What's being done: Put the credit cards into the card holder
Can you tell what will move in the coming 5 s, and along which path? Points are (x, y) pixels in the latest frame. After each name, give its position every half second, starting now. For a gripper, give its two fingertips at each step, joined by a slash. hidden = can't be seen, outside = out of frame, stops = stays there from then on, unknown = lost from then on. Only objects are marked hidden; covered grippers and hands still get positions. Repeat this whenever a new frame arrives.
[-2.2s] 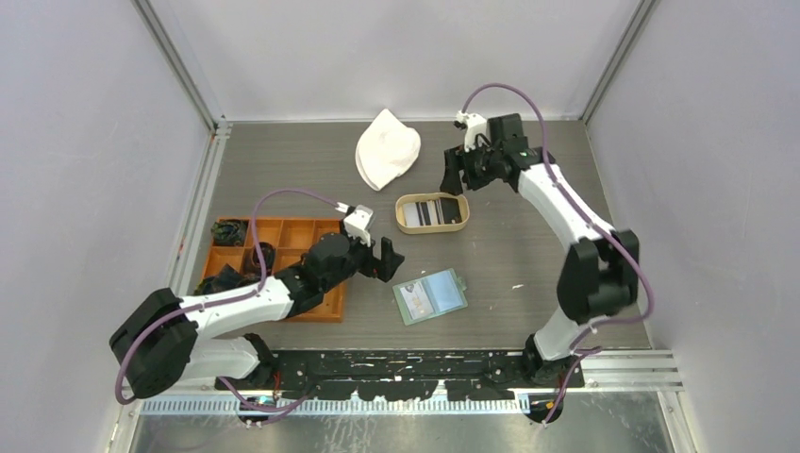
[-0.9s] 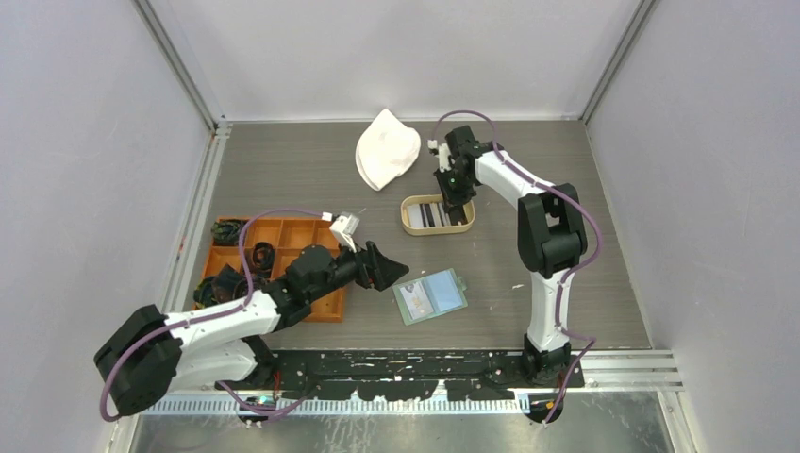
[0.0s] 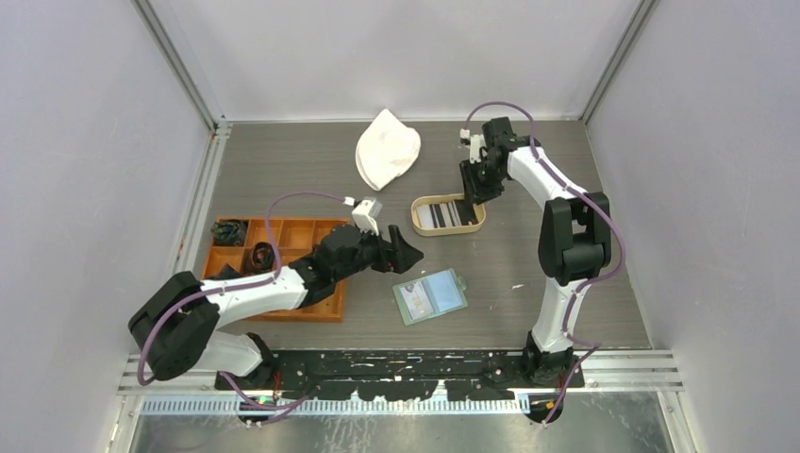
robot's left gripper: (399, 249)/(422, 253) (404, 214)/(427, 211) (396, 216)/(414, 211) (410, 216)/(415, 215) (413, 216)/(416, 216) (413, 216)/(417, 215) (413, 216)/(417, 215) (414, 216)/(417, 215) (412, 220)/(419, 218) (408, 219)/(419, 217) (431, 201)/(448, 197)

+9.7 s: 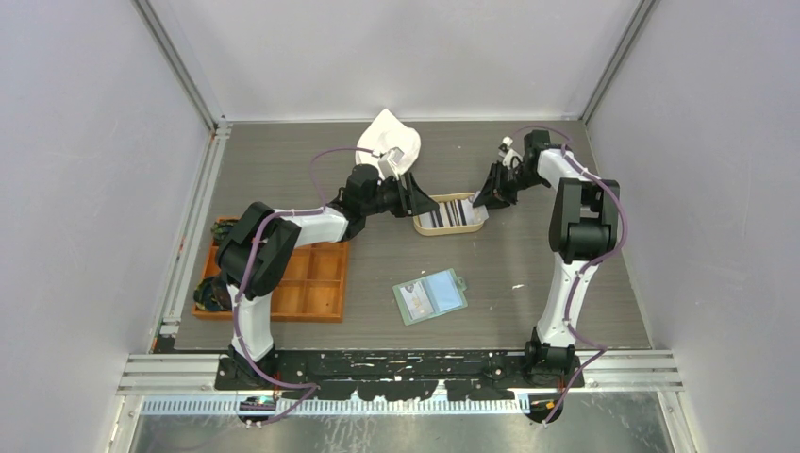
light grey credit card: (475, 209) (472, 209) (469, 208) (466, 208) (462, 208) (459, 207) (456, 207) (453, 207) (450, 206) stops
robot's left gripper: (429, 206)/(438, 205) (429, 206)/(438, 206) (429, 207)/(438, 206) (429, 207)/(438, 206) (428, 207)/(438, 206) (428, 207)/(438, 206) (428, 207)/(438, 207) (427, 207)/(437, 206) (418, 206)/(426, 205) (414, 207)/(422, 205) (411, 207)/(420, 205)
robot's right gripper: (473, 206)/(477, 209) (471, 210)/(471, 210) (474, 208)/(476, 209) (477, 207)/(479, 209) (480, 206)/(483, 208) (470, 208)/(473, 210) (467, 207)/(467, 207) (461, 206)/(461, 206) (437, 207)/(438, 207) (426, 214)/(430, 215) (426, 217)/(426, 217)

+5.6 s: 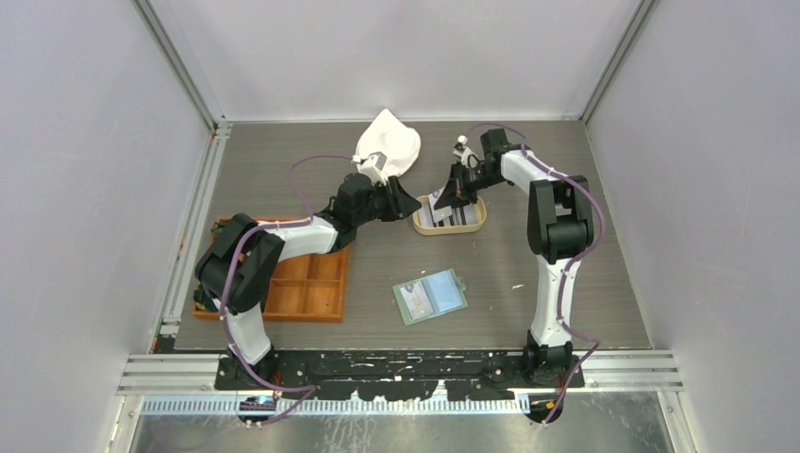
black credit card: hidden hidden hidden hidden hidden (446, 209) (449, 206) (453, 200) (454, 196) (437, 203) (423, 214)
robot's left gripper: (411, 205)/(421, 204) (411, 205)/(421, 204) (412, 205)/(422, 204) (412, 205)/(422, 205) (412, 205)/(422, 205) (412, 205)/(422, 204) (412, 206)/(422, 205) (411, 206)/(421, 206) (412, 203)/(425, 207) (389, 242)/(405, 253) (405, 235)/(415, 246)
robot's right gripper: (435, 209)/(435, 209) (427, 215)/(429, 217) (429, 213)/(430, 213) (429, 212)/(429, 213) (425, 214)/(428, 215) (433, 209)/(436, 210) (438, 206)/(440, 208) (446, 203)/(446, 203) (460, 189)/(460, 189) (447, 196)/(447, 196) (426, 208)/(426, 208)

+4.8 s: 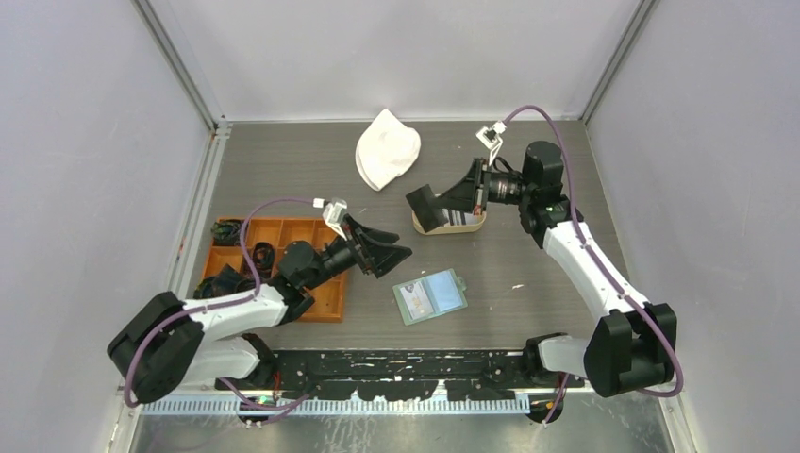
black credit card: (425, 208) (418, 226) (414, 235) (410, 265) (407, 289) (409, 290) stops
robot's left gripper: (398, 236)/(410, 248) (409, 229)/(414, 236) (405, 227)/(405, 227) (408, 268)/(409, 268) (401, 283)/(401, 283) (405, 287)/(405, 287) (405, 284)/(406, 284) (409, 287)/(410, 287) (415, 287)/(415, 287) stops
robot's right gripper: (433, 202)/(433, 202) (422, 219)/(422, 219) (421, 233)/(423, 227) (453, 299)/(444, 264) (458, 313)/(444, 292) (459, 313)/(446, 297) (461, 311)/(448, 294) (463, 309)/(450, 290) stops

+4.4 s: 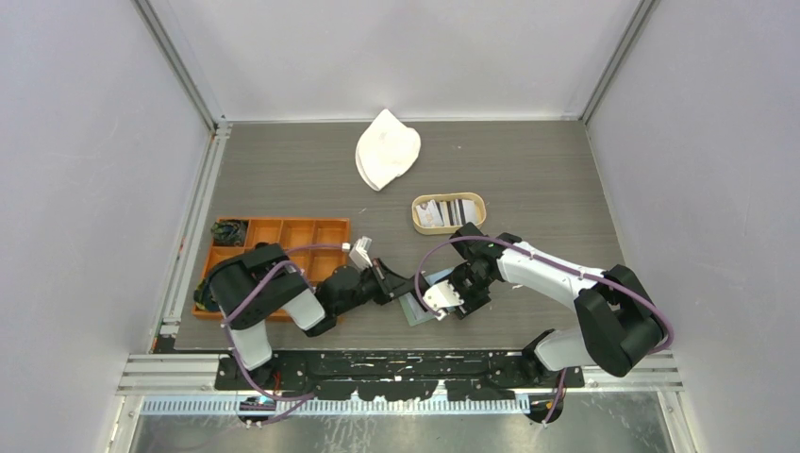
robot's left gripper: (416, 284)/(417, 283) (419, 285)/(419, 285) (420, 288)/(421, 288) (419, 289)/(419, 288) (419, 289)/(420, 288) (427, 290)/(427, 290) (430, 290)/(430, 289) (431, 290)/(432, 290) (431, 291)/(432, 290) (435, 289)/(435, 289) (436, 289)/(438, 287)
robot's right gripper: (465, 306)/(453, 290) (465, 306)/(453, 290) (465, 306)/(453, 290) (465, 306)/(453, 290) (465, 306)/(453, 290) (465, 307)/(452, 289) (464, 307)/(450, 288) (460, 306)/(447, 286) (466, 307)/(453, 287) (465, 307)/(452, 288) (439, 308)/(437, 306)

